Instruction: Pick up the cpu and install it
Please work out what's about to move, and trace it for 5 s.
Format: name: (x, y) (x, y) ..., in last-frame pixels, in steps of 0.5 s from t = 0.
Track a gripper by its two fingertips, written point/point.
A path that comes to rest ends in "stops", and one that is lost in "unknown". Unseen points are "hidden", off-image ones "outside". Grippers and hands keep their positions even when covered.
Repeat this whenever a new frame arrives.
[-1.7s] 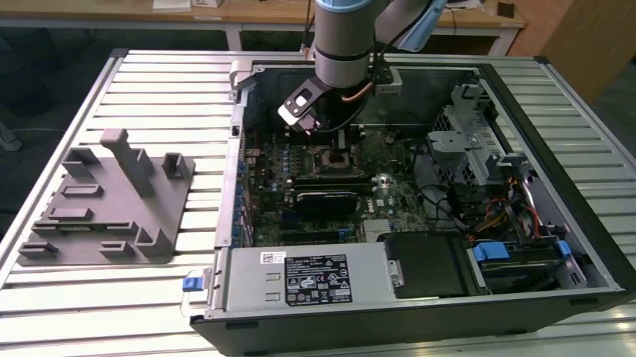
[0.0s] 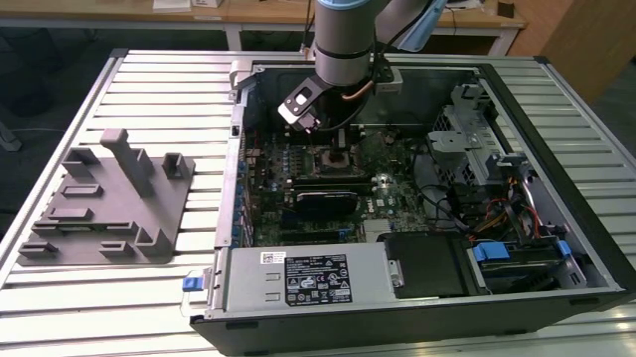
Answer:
gripper: (335, 158)/(335, 158) (336, 156)/(336, 155) (336, 152)/(336, 152) (337, 149)/(337, 148) (337, 145)/(337, 145) (337, 144)/(337, 144) stops

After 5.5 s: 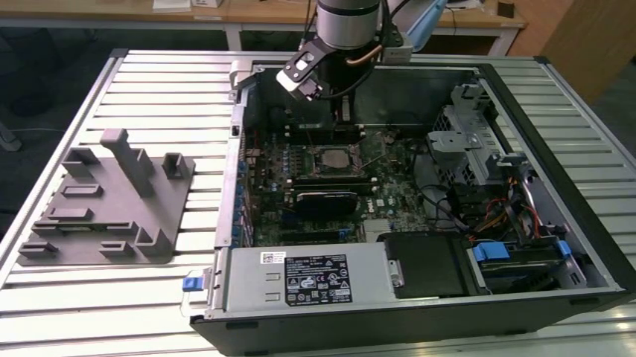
gripper: (339, 137)/(338, 137) (339, 134)/(339, 134) (339, 134)/(339, 134) (340, 134)/(340, 133) (346, 134)/(346, 133) (352, 133)/(352, 133) (358, 133)/(358, 133) (362, 133)/(362, 133) (368, 133)/(368, 133) (376, 133)/(376, 132) (384, 132)/(384, 132)

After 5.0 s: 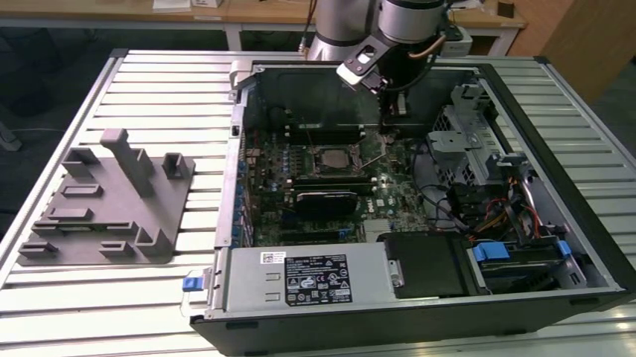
gripper: (384, 132)/(384, 132) (388, 132)/(388, 132) (391, 133)/(391, 133) (392, 136)/(392, 136) stops

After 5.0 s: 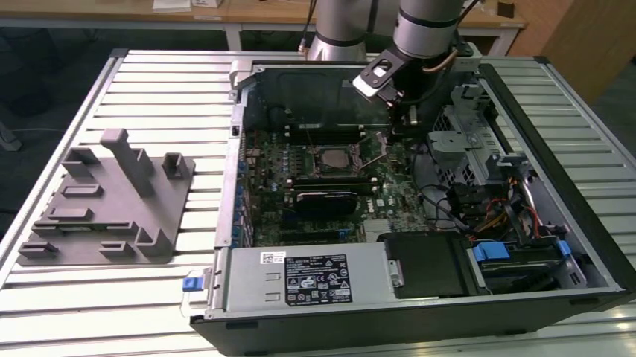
metal CPU socket load plate: (373, 150) (371, 148) (366, 147) (360, 146) (345, 154) (337, 159) stops
gripper: (393, 140)/(392, 140) (389, 140)/(389, 140) (385, 140)/(385, 140) (372, 141)/(372, 140) (365, 141)/(365, 140) (360, 141)/(360, 140) (360, 141)/(360, 140) (360, 141)/(360, 140) (358, 141)/(358, 141) stops

